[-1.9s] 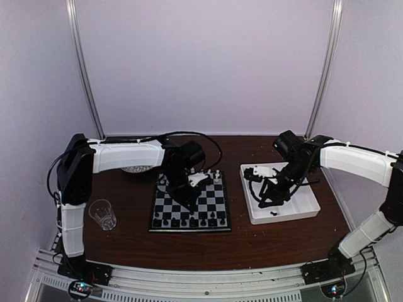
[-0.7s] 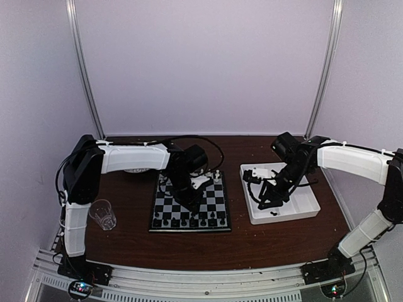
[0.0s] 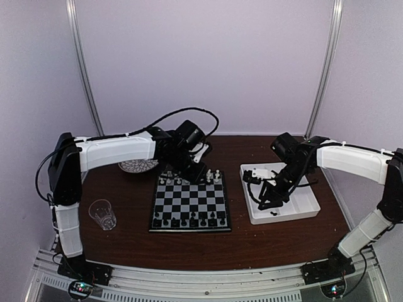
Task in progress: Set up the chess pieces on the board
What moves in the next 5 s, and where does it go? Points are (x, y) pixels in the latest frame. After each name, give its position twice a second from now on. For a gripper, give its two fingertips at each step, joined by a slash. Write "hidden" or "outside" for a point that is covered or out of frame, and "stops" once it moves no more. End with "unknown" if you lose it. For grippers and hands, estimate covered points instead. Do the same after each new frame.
black pawn: (198, 182) (210, 182) (212, 182) (214, 178) (215, 176) (214, 179) (213, 183) (214, 187) (214, 192) (211, 195) (207, 197)
robot's left gripper: (197, 178)/(205, 182) (199, 175)/(219, 181) (199, 176)/(219, 181) (205, 170)/(222, 175) (207, 171)/(221, 174) (205, 177)/(220, 180) (205, 181)/(220, 184) (208, 184)/(222, 187) (209, 189)/(222, 192) (206, 192)/(219, 197) (206, 194)/(213, 201)

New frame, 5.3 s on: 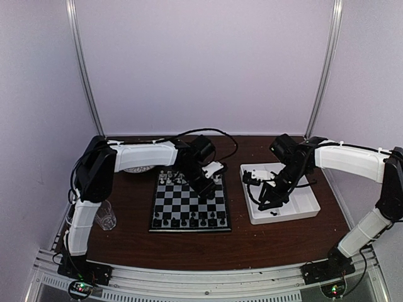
black pawn: (205, 198) (205, 198) (204, 194) (205, 184) (214, 176) (218, 173) (217, 173) (216, 172) (216, 169) (212, 173) (198, 189)
robot's left gripper: (207, 193)/(213, 199) (211, 195)/(214, 197) (210, 195)/(213, 197) (209, 177)/(211, 178) (212, 174)/(214, 175) (215, 174)/(217, 176) (217, 173)/(219, 175) (216, 172)/(218, 174) (214, 171)/(219, 174) (191, 160)/(199, 167) (142, 149)/(154, 156)
robot's right gripper: (260, 209)/(260, 200) (260, 209)/(260, 200) (260, 208)/(260, 200) (243, 179)/(245, 172) (225, 172)/(227, 171) (218, 170)/(220, 172) (218, 167)/(219, 169) (217, 170)/(218, 172) (217, 166)/(217, 168) (219, 165)/(219, 165) (194, 193)/(195, 192)

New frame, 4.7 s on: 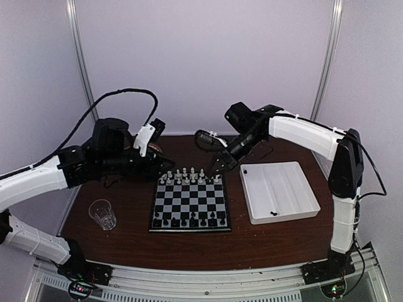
black pawn: (207, 177) (190, 200) (184, 210) (184, 212) stops
black pawn: (246, 172) (246, 172) hidden hidden hidden (246, 172) (246, 172) (246, 172) (246, 172) (247, 174) (251, 179)
robot's left gripper: (164, 156)/(174, 164) (135, 151)/(147, 158) (134, 158)/(146, 166) (135, 160)/(147, 167) (136, 161)/(148, 168) (136, 162)/(150, 171) (138, 168)/(161, 179) (144, 166)/(165, 175) (148, 170)/(168, 177) (152, 172)/(172, 179) (154, 173)/(174, 180)
robot's right gripper: (207, 176)/(208, 176) (188, 205)/(188, 204) (186, 212)/(186, 210) (184, 211)/(184, 210) (183, 214)/(183, 211) (182, 202)/(183, 196) (253, 163)/(257, 159) (248, 174)/(251, 171) (245, 171)/(248, 169) (248, 174)/(251, 173) (254, 180)/(256, 179)

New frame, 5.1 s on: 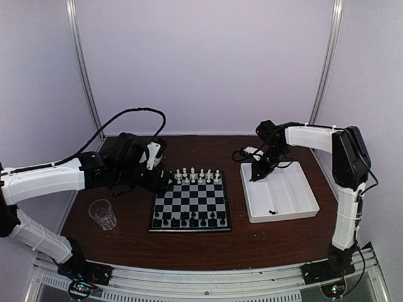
black pawn: (251, 180) (251, 171) (250, 171) (250, 171) (249, 171) (250, 169) (251, 168) (251, 168) (250, 169) (222, 181) (186, 195)
robot's left gripper: (156, 173)/(175, 181) (197, 170)/(210, 171) (232, 170)/(243, 166) (241, 173)/(248, 169) (245, 171)/(250, 167) (247, 169)/(251, 165) (247, 170)/(250, 166) (249, 169)/(250, 167) (248, 169)/(249, 168) (223, 162)/(224, 161) (178, 189)/(179, 189)
robot's right gripper: (254, 180)/(256, 178) (254, 170)/(257, 169) (253, 171)/(255, 170) (252, 170)/(254, 169) (252, 170)/(254, 169) (252, 169)/(254, 168) (252, 167)/(254, 166) (252, 167)/(254, 166) (254, 165)/(257, 164) (269, 168)/(273, 167) (270, 168)/(273, 167)

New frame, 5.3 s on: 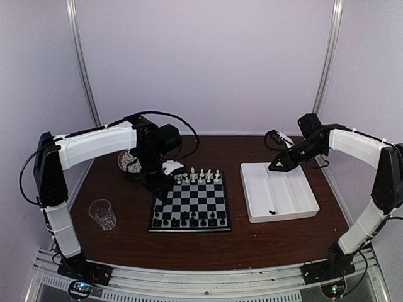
black pawn: (164, 203) (166, 209) (167, 213) stops
robot's left gripper: (163, 200)/(164, 201) (165, 209)/(166, 209) (167, 212)/(168, 212) (167, 214)/(168, 215) (166, 213)/(168, 215) (167, 213)/(168, 214) (167, 213)/(168, 214) (165, 211)/(170, 214) (168, 175)/(176, 179) (169, 180)/(176, 185) (167, 181)/(175, 185)
robot's right gripper: (270, 169)/(273, 167) (270, 169)/(273, 167) (270, 170)/(273, 168) (270, 170)/(273, 168) (270, 170)/(273, 168) (270, 170)/(273, 168) (269, 170)/(273, 168) (270, 171)/(273, 169) (271, 201)/(272, 196) (265, 224)/(264, 218) (263, 221)/(263, 216)

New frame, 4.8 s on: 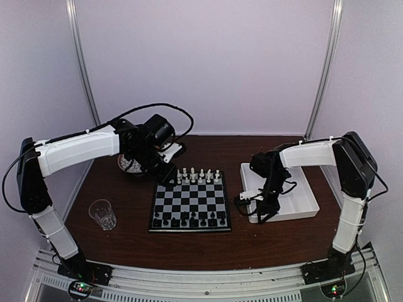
black pawn: hidden (273, 212) (273, 213) hidden (276, 215) hidden (264, 223) (264, 219) (259, 222) (255, 223) (253, 223)
white plastic tray: (279, 192) (280, 191) (281, 192) (284, 193) (283, 200) (280, 211) (281, 217) stops
robot's right gripper: (261, 223)/(260, 218) (264, 216)/(264, 215) (264, 217)/(264, 216) (268, 215)/(268, 215) (266, 211)/(266, 210) (272, 240)/(271, 236) (270, 215)/(270, 208) (264, 220)/(264, 212) (257, 224)/(256, 216) (253, 224)/(252, 217) (253, 222)/(253, 220)

